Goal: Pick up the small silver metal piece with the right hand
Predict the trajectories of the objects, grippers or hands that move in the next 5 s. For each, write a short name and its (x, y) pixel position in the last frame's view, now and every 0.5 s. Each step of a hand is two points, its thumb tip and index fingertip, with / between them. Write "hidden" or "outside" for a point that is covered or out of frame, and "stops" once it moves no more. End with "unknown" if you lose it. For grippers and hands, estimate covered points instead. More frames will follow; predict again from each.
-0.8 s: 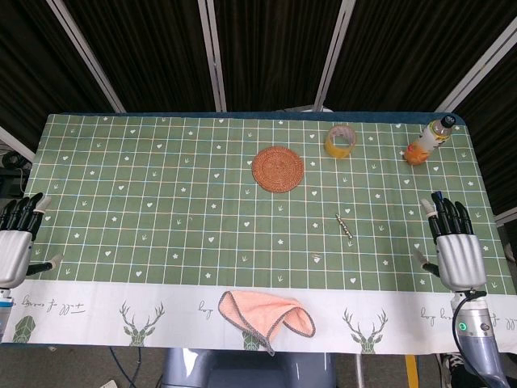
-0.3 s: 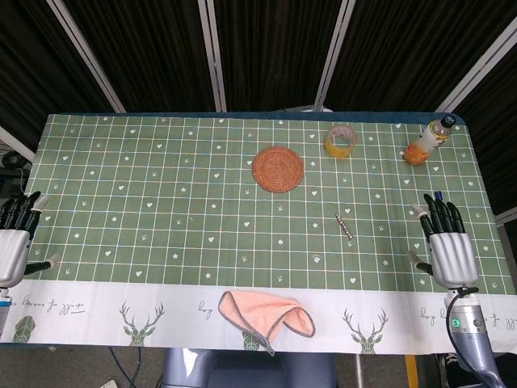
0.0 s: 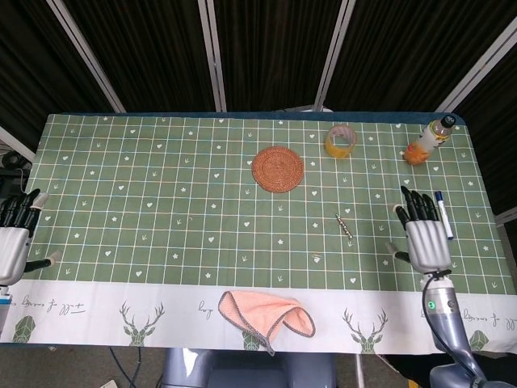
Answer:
right robot hand: (388, 243)/(394, 207) (344, 228)/(353, 201) (340, 224)/(347, 196) (333, 225)/(340, 199) (332, 216)/(336, 199) (337, 210)/(339, 203) (343, 214)/(344, 208) (342, 222)/(341, 214) (337, 227)/(336, 217) (333, 230)/(334, 217) (332, 229)/(333, 217)

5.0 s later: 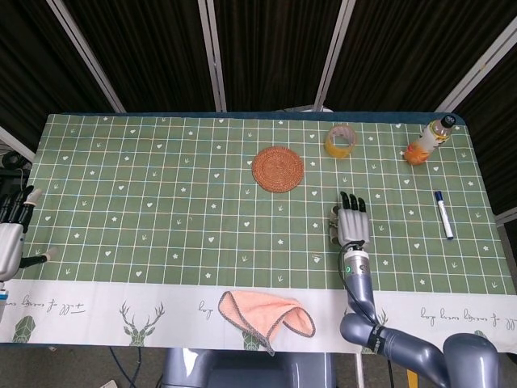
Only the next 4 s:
small silver metal rod: (342, 226) (341, 226) (339, 226) (334, 219) (336, 222) (327, 232) (319, 241) (316, 246) (316, 251)
right robot hand: (332, 229)/(333, 217) (332, 229)/(333, 217) (330, 227)/(330, 217) (324, 217)/(325, 211) (330, 219)/(331, 213) (322, 229)/(324, 222) (313, 237)/(316, 231) (311, 242)/(313, 236) (311, 246)/(313, 239)

